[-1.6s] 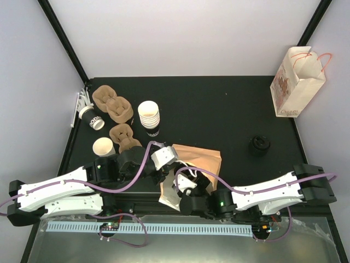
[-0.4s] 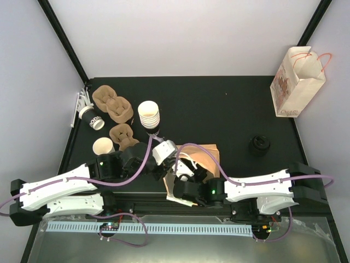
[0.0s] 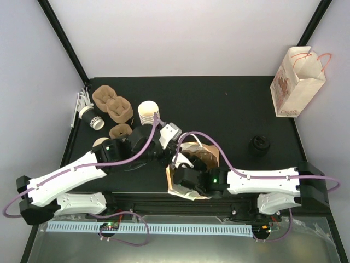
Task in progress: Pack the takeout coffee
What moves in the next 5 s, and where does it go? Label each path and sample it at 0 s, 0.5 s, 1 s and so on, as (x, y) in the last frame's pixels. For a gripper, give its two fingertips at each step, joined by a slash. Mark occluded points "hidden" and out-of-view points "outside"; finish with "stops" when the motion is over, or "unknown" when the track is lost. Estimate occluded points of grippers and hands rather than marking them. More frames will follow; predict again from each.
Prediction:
brown paper bag: (193, 170) (192, 158) (191, 149) (187, 146) (189, 147) (190, 147) (195, 158) (196, 165) (194, 166) (195, 169) (195, 169)
brown pulp cup carrier: (196, 160) hidden hidden hidden hidden hidden hidden hidden hidden (195, 175) (195, 175)
left gripper: (178, 149)/(177, 152) (174, 135)/(173, 139) (169, 127)/(168, 131) (156, 133)/(156, 138) (157, 134)/(157, 138) (159, 136)/(158, 140) (159, 138)/(158, 141) (161, 139)/(160, 143) (163, 142)/(162, 146) (167, 146)/(166, 149) (169, 149)/(168, 152)
right gripper: (179, 158)/(194, 157) (174, 157)/(188, 159) (171, 154)/(183, 160) (171, 150)/(184, 156) (173, 150)/(185, 157) (173, 150)/(185, 157) (177, 150)/(189, 157) (178, 147)/(190, 157) (177, 143)/(188, 155) (181, 141)/(194, 153) (198, 144)/(212, 159)

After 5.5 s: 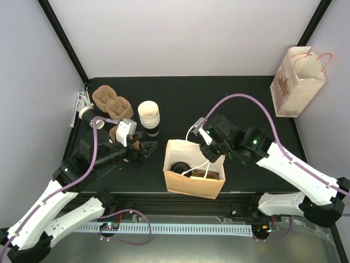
brown paper bag: (195, 169) (201, 151) (207, 133) (211, 122) stops
white paper cup: hidden hidden hidden (106, 150) (106, 150) (106, 150) (101, 147) (128, 151) hidden hidden hidden
coffee cup with black lid: (180, 170) (189, 151) (198, 131) (204, 119) stops
brown pulp cup carrier: (195, 175) (201, 158) (206, 140) (209, 129) stops
left gripper: (158, 142)/(157, 146) (148, 134)/(147, 141) (138, 125)/(138, 136) (126, 125)/(125, 138) (111, 138)/(107, 149) (104, 144)/(99, 154) (102, 139)/(98, 150) (130, 145)/(126, 156) (173, 152)/(167, 163) (185, 154)/(178, 165) (187, 155)/(179, 166)
right gripper: (201, 148)/(213, 162) (210, 129)/(218, 143) (219, 110)/(223, 124) (225, 105)/(227, 119) (227, 123)/(230, 134) (227, 134)/(230, 144) (232, 138)/(234, 149) (242, 134)/(241, 147) (254, 133)/(259, 145) (256, 133)/(265, 145) (255, 133)/(265, 145)

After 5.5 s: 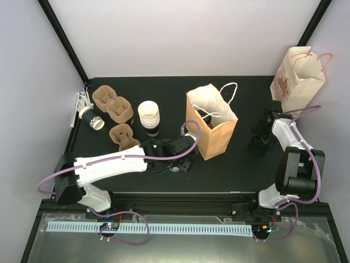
black plastic lid: (260, 144) (260, 144) (261, 141) (268, 126) (249, 98) (191, 116) (175, 133) (174, 144) (173, 154) (174, 152) (174, 151)
left gripper: (188, 155)/(180, 167) (184, 150)/(178, 166) (180, 149)/(174, 165) (175, 147)/(168, 163) (168, 144)/(163, 160) (152, 140)/(148, 156) (149, 143)/(146, 156) (151, 147)/(149, 156) (153, 151)/(152, 157) (155, 151)/(154, 156) (157, 151)/(156, 156)
right gripper: (254, 134)/(265, 146) (254, 135)/(265, 146) (255, 133)/(266, 144) (262, 125)/(272, 135) (246, 98)/(251, 110) (189, 117)/(192, 127) (170, 133)/(175, 143) (166, 144)/(173, 155) (163, 153)/(172, 166) (165, 150)/(174, 162) (167, 147)/(175, 160)

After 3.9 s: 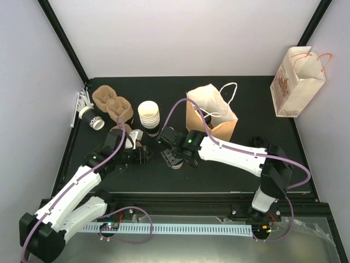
left gripper: (153, 151)/(151, 157) (154, 151)/(153, 156) (156, 151)/(155, 156) (159, 151)/(158, 156) (161, 151)/(160, 156) (163, 149)/(162, 155) (164, 148)/(163, 153) (165, 148)/(164, 153) (165, 148)/(164, 153) (166, 148)/(165, 153) (163, 154)/(163, 158)
right gripper: (163, 153)/(172, 166) (165, 150)/(174, 163) (167, 147)/(176, 159) (165, 148)/(175, 161) (164, 148)/(174, 161) (165, 147)/(174, 160) (166, 147)/(174, 160) (167, 148)/(174, 161) (168, 149)/(174, 161) (169, 149)/(174, 162) (166, 143)/(171, 157)

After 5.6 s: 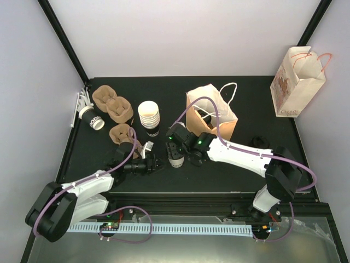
left gripper: (165, 161)/(164, 168) (171, 159)/(169, 167) (173, 159)/(172, 167) (175, 159)/(173, 167) (175, 159)/(174, 166) (169, 162)/(167, 168) (159, 166)/(157, 171) (157, 155)/(154, 160) (157, 146)/(155, 151) (158, 147)/(157, 152) (161, 142)/(160, 146)
right gripper: (167, 144)/(172, 158) (168, 145)/(173, 159) (168, 146)/(174, 160) (168, 147)/(174, 161) (168, 147)/(174, 161) (167, 147)/(174, 161) (166, 147)/(172, 160) (166, 149)/(176, 162) (167, 150)/(179, 162) (167, 147)/(178, 159) (183, 145)/(185, 160)

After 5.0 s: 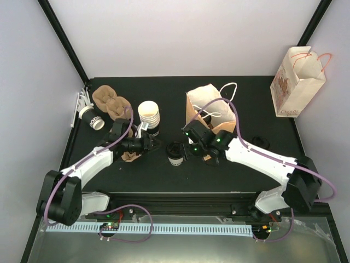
left gripper: (161, 142)/(160, 146) (165, 138)/(164, 143) (169, 138)/(168, 142) (170, 139)/(169, 143) (171, 140)/(169, 144) (171, 139)/(170, 144) (172, 138)/(171, 143) (161, 134)/(160, 140) (146, 130)/(145, 137) (140, 131)/(137, 143) (133, 132)/(130, 149)
right gripper: (183, 145)/(185, 160) (184, 142)/(184, 157) (184, 142)/(183, 157) (184, 142)/(183, 157) (184, 143)/(182, 158) (183, 142)/(182, 158) (181, 142)/(181, 157) (172, 143)/(176, 158) (161, 145)/(169, 158) (158, 145)/(167, 158) (155, 145)/(165, 158)

